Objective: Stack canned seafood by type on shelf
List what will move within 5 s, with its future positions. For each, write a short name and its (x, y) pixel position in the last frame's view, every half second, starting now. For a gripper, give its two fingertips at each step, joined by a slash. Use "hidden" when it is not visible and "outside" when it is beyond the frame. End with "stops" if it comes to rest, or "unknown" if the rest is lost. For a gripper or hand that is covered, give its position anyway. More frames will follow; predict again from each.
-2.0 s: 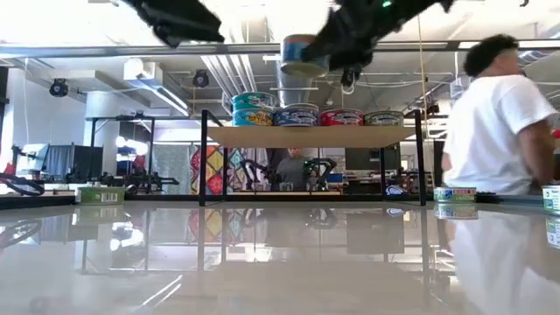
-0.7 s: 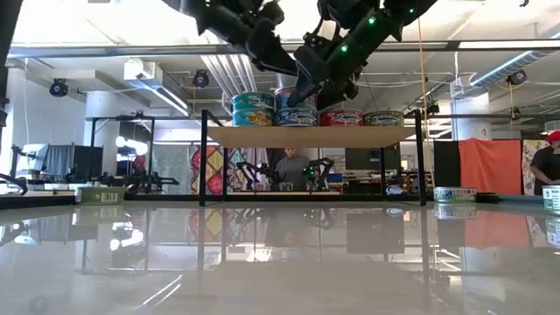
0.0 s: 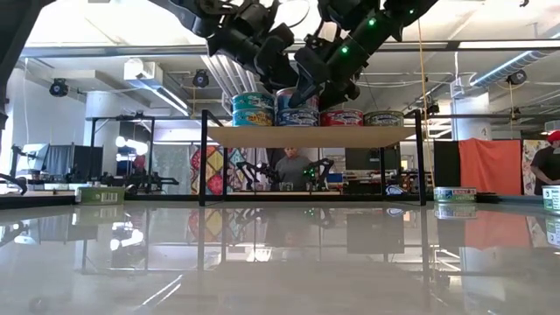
robot's left gripper: (307, 100)/(308, 97) (306, 112)/(306, 109) (303, 113)/(304, 111) (305, 94)/(307, 91) (286, 21)/(285, 13) outside outside outside (130, 128)/(131, 128) (92, 157)/(92, 157) (84, 178)/(84, 178)
robot's right gripper: (291, 108)/(310, 114) (296, 108)/(311, 113) (307, 100)/(319, 104) (347, 80)/(363, 81) (359, 123)/(369, 123) (349, 129)/(351, 129) (341, 106)/(345, 106) (354, 51)/(358, 57) (401, 81)/(405, 89) (397, 128)/(400, 132) (424, 120)/(424, 124)

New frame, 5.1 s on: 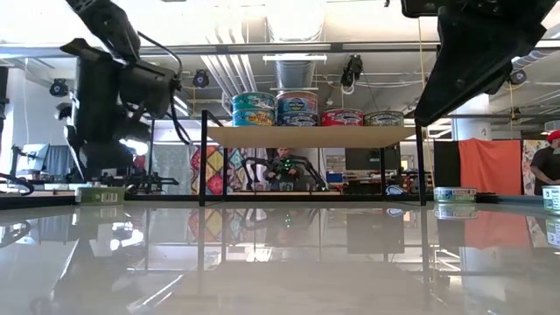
olive green albacore tuna can: (100, 195) (100, 195) (100, 195) (103, 197) (106, 201) (156, 206) (173, 207) (173, 207) (182, 207) (189, 207) (190, 207)
robot's left gripper: (86, 177)/(86, 177) (87, 171)/(87, 171) (93, 179)/(93, 179) (90, 197)/(90, 197) (102, 197)/(102, 197) (166, 190)/(166, 190) (143, 87)/(143, 87) (2, 160)/(2, 160) (92, 217)/(92, 217) (184, 194)/(184, 194) (100, 168)/(100, 168)
robot's right gripper: (425, 120)/(425, 124) (435, 117)/(433, 122) (440, 116)/(437, 121) (465, 105)/(461, 110) (463, 60)/(456, 71) (422, 50)/(417, 60) (377, 111)/(375, 117) (322, 163)/(335, 157) (260, 191)/(286, 186) (219, 164)/(247, 172) (261, 178)/(283, 164)

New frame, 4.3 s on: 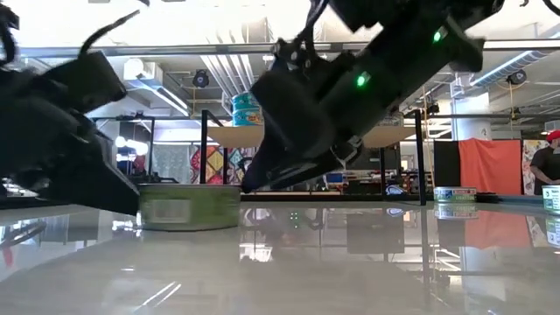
robot's left gripper: (150, 211)/(150, 211) (151, 181)/(151, 181) (96, 218)/(96, 218) (146, 223)/(146, 223) (116, 194)/(116, 194) (104, 204)/(104, 204) (187, 201)/(187, 201) (156, 217)/(156, 217) (146, 196)/(146, 196) (161, 207)/(161, 207) (126, 215)/(125, 215)
robot's right gripper: (244, 190)/(272, 188) (250, 169)/(271, 165) (254, 179)/(279, 167) (245, 193)/(271, 180) (255, 182)/(277, 170) (237, 185)/(271, 178) (229, 190)/(265, 185) (236, 200)/(267, 186) (240, 181)/(268, 173) (203, 216)/(239, 205) (259, 211)/(275, 198)

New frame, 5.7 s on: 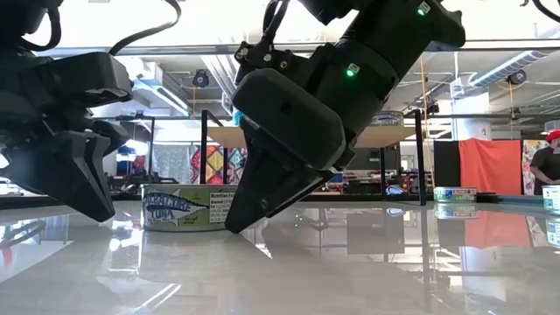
olive green albacore tuna can: (193, 207) (193, 207) (193, 207) (199, 208) (205, 208) (208, 208) (211, 206) (236, 141) (294, 56) (354, 76) (370, 110)
robot's left gripper: (106, 219)/(106, 219) (105, 224)/(105, 224) (133, 210)/(133, 210) (167, 223)/(167, 223) (172, 219)/(172, 219) (175, 216)/(175, 216) (177, 214)/(177, 214) (173, 158)/(173, 158) (147, 104)/(147, 104) (175, 76)/(175, 76) (187, 83)/(187, 83)
robot's right gripper: (234, 232)/(266, 218) (239, 219)/(272, 209) (226, 240)/(263, 223) (191, 225)/(234, 216) (191, 225)/(235, 217) (187, 221)/(235, 215) (187, 219)/(234, 212) (202, 162)/(241, 169) (303, 45)/(318, 53) (363, 73)/(376, 72) (368, 111)/(379, 113)

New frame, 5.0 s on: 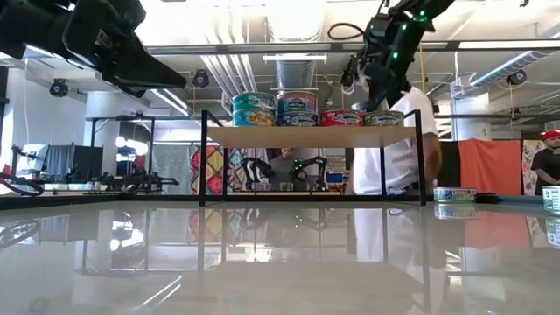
robot's left gripper: (187, 83)/(187, 83) (192, 73)/(192, 73) (192, 74)/(192, 74) (197, 49)/(197, 49) (277, 52)/(277, 52) (336, 77)/(336, 77) (362, 95)/(362, 95) (361, 121)/(361, 121) (365, 110)/(365, 110) (353, 21)/(353, 21) (280, 2)/(280, 2)
robot's right gripper: (368, 111)/(379, 113) (370, 126)/(378, 127) (367, 128)/(376, 130) (364, 128)/(374, 131) (365, 128)/(373, 131) (363, 128)/(371, 130) (365, 129)/(372, 130) (362, 126)/(370, 129) (370, 105)/(377, 108) (365, 76)/(373, 84) (375, 81)/(378, 89)

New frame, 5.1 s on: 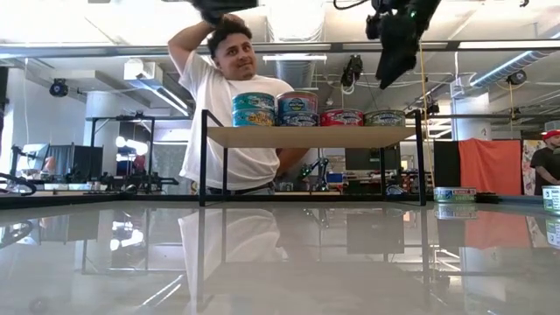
green and white Bumble Bee tuna can: (558, 199) (558, 199) (548, 201) (538, 203) (525, 204) (509, 203) (431, 204) (370, 204) (356, 205) stops
robot's left gripper: (263, 2)/(263, 2) (187, 7)/(187, 7) (136, 8)/(136, 8) (125, 37)/(125, 37) (136, 30)/(136, 30) (151, 60)/(151, 60) (150, 63)/(150, 63) (150, 64)/(150, 64) (145, 79)/(145, 79) (149, 81)/(149, 81) (147, 87)/(147, 87)
robot's right gripper: (374, 79)/(378, 87) (455, 41)/(458, 61) outside outside (452, 143)/(452, 143) outside (465, 158)/(465, 159) (452, 209)/(452, 209) (394, 152)/(394, 152) (386, 112)/(386, 112) (383, 66)/(383, 66)

